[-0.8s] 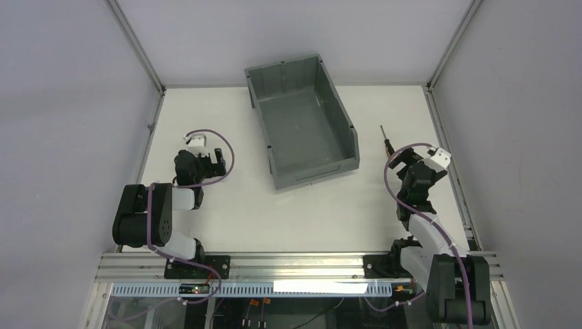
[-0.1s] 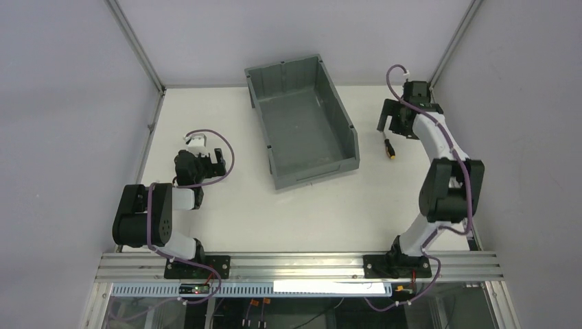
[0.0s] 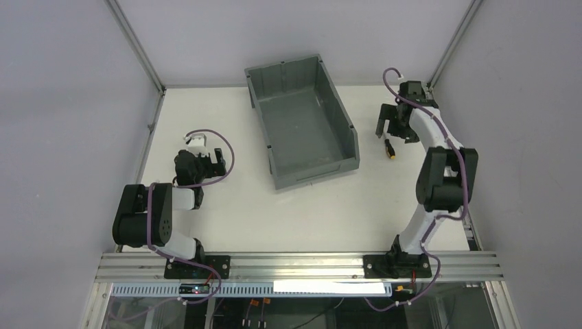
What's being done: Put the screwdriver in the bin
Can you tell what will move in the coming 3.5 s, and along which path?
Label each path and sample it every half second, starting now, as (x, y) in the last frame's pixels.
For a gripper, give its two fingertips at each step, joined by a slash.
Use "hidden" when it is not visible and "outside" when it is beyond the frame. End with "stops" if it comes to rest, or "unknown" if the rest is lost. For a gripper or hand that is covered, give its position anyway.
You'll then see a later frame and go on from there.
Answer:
black and yellow screwdriver: (387, 144) (387, 144) (387, 130) (335, 85) (305, 89) (297, 132) stops
right gripper: (378, 135)/(404, 142) (382, 144)/(397, 146) (384, 136)/(392, 136) (334, 92)/(341, 91) (305, 96)/(312, 95) (296, 139)/(303, 137) (305, 125)/(320, 125) (328, 89)/(344, 95)

